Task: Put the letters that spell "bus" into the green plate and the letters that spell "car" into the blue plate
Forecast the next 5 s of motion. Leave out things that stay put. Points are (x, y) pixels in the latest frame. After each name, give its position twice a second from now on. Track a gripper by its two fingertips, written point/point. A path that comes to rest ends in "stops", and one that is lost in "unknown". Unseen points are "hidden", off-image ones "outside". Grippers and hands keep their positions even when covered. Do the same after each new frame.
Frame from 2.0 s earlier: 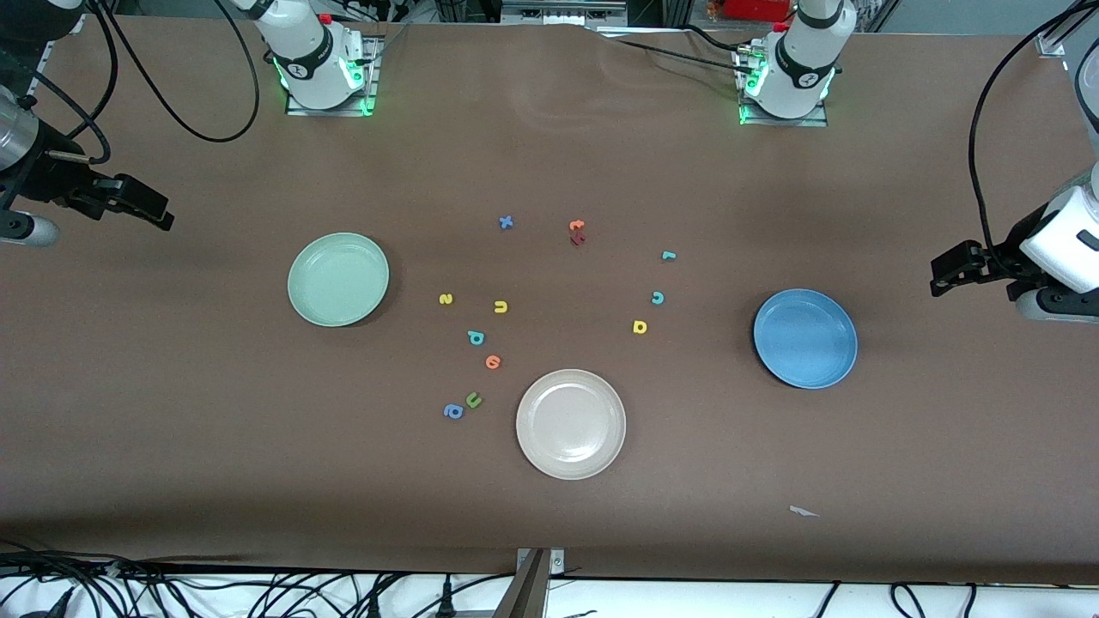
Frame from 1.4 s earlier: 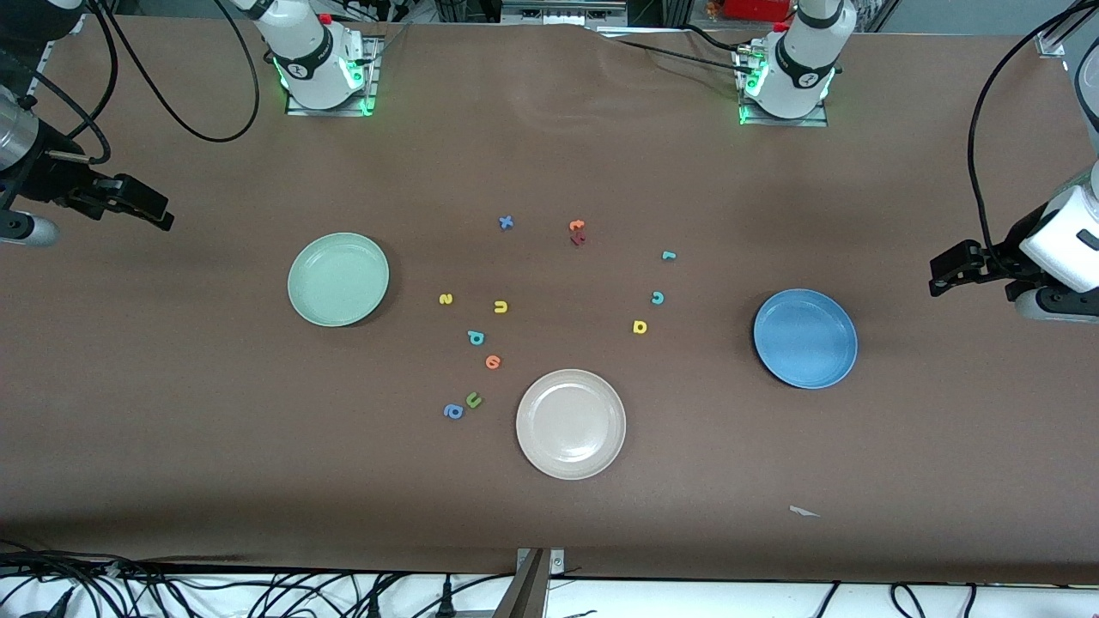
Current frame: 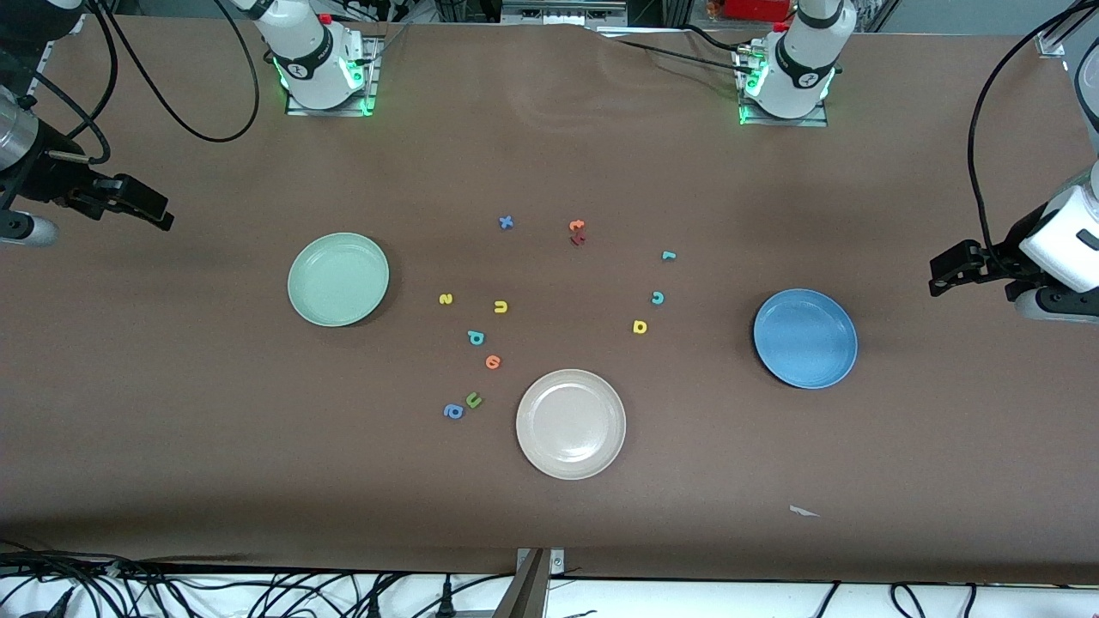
robot's left gripper: (933, 289)/(1004, 294) (933, 289)/(1004, 294) (933, 289)/(1004, 294) (933, 289)/(1004, 294) (933, 289)/(1004, 294) (933, 289)/(1004, 294) (933, 289)/(1004, 294) (932, 289)/(1003, 294) (907, 293)/(976, 300) (752, 332)/(808, 335) (628, 332)/(676, 333)
robot's right gripper: (105, 214)/(168, 224) (105, 214)/(168, 224) (105, 214)/(168, 224) (106, 213)/(168, 223) (106, 213)/(169, 223) (106, 213)/(169, 223) (106, 213)/(169, 223) (106, 213)/(169, 223) (183, 229)/(245, 231) (321, 275)/(374, 277) (379, 284)/(417, 282)

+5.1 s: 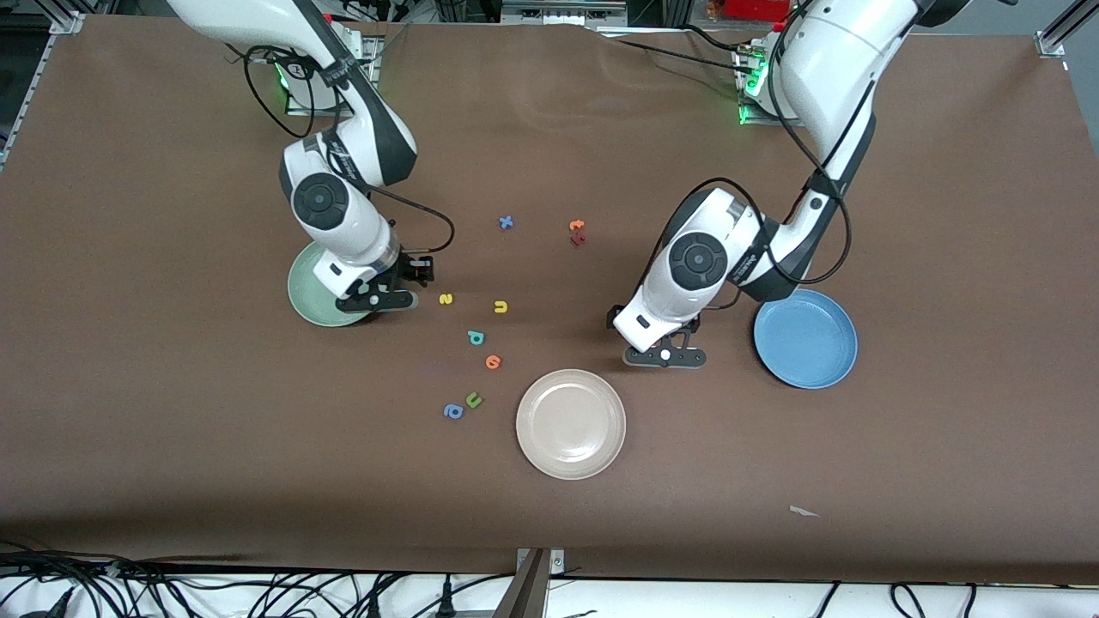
yellow letter s: (445, 299) (445, 299) hidden hidden (359, 302) (353, 301) stops
robot's left gripper: (622, 330)/(669, 332) (618, 329)/(663, 332) (619, 321)/(659, 324) (622, 323)/(653, 327) (626, 324)/(651, 328) (632, 326)/(646, 328) (638, 333)/(651, 334) (718, 350)/(733, 352) (790, 337)/(810, 342) (709, 324)/(756, 328) (650, 312)/(695, 313)
robot's right gripper: (391, 285)/(423, 283) (417, 299)/(445, 296) (432, 301)/(457, 297) (441, 300)/(453, 299) (383, 300)/(397, 299) (337, 291)/(369, 289) (417, 295)/(449, 296) (443, 322)/(468, 323) (462, 330)/(486, 331) (465, 341)/(489, 340) (466, 342)/(485, 342)

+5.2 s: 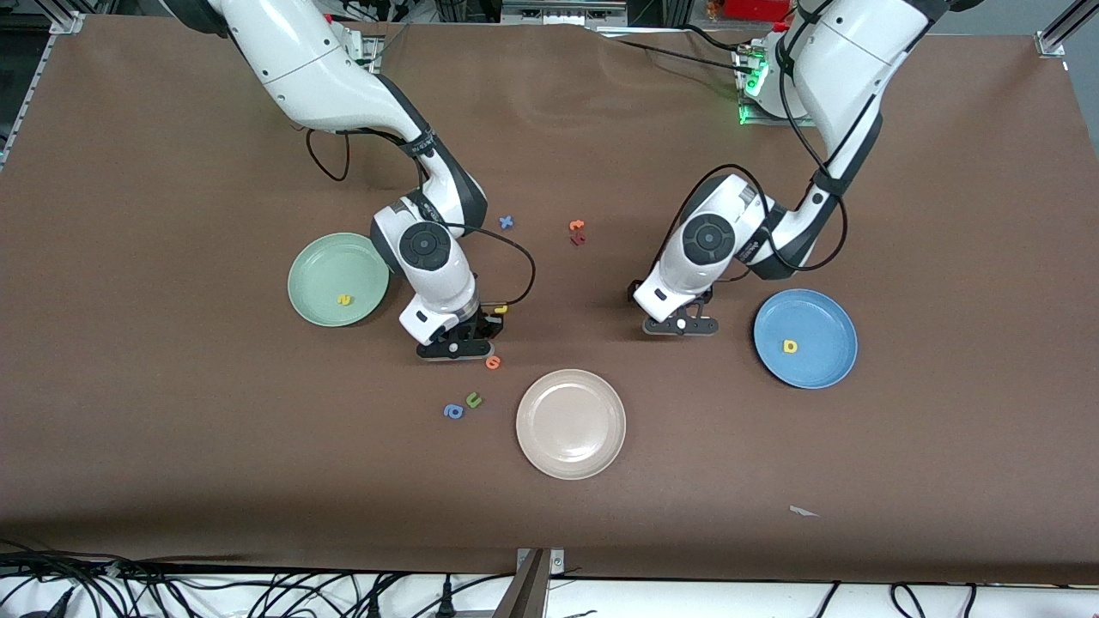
robot's left gripper: (641, 303)/(684, 304) (645, 299)/(674, 299) (646, 302)/(664, 302) (649, 302)/(661, 302) (670, 312)/(682, 312) (760, 331)/(773, 333) (773, 332)/(807, 338) (672, 293)/(717, 295) (646, 258)/(688, 259) (650, 252)/(685, 253) (656, 255)/(678, 256)
robot's right gripper: (469, 343)/(481, 343) (437, 343)/(451, 343) (351, 317)/(365, 316) (316, 274)/(341, 272) (295, 264)/(346, 263) (318, 265)/(368, 273) (413, 293)/(461, 296) (451, 311)/(486, 312) (478, 309)/(507, 310) (488, 307)/(511, 308) (487, 310)/(499, 311)

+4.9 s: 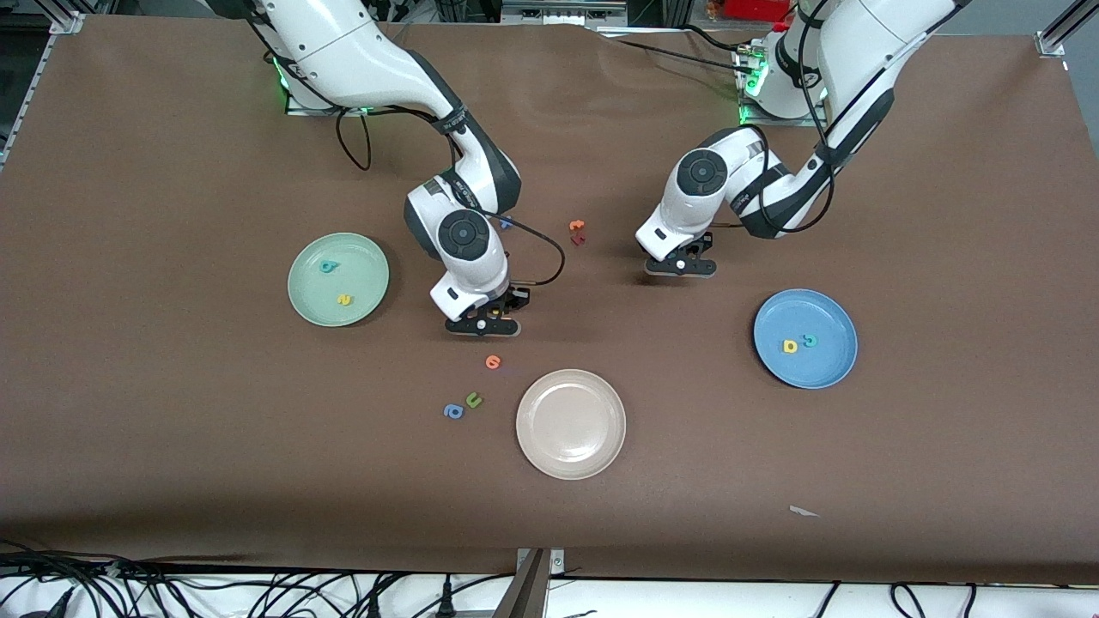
robot's left gripper: (656, 254)/(680, 255) (661, 256)/(677, 257) (662, 256)/(676, 257) (677, 274)/(691, 274) (766, 315)/(782, 316) (809, 337)/(845, 340) (840, 331)/(894, 332) (889, 298)/(944, 301) (937, 246)/(1006, 253) (928, 246)/(997, 252) (927, 246)/(995, 253)
robot's right gripper: (493, 309)/(505, 310) (414, 294)/(427, 293) (333, 273)/(346, 271) (321, 265)/(357, 263) (282, 274)/(336, 271) (206, 259)/(269, 260) (121, 244)/(186, 249) (85, 204)/(152, 212) (87, 211)/(155, 216) stops

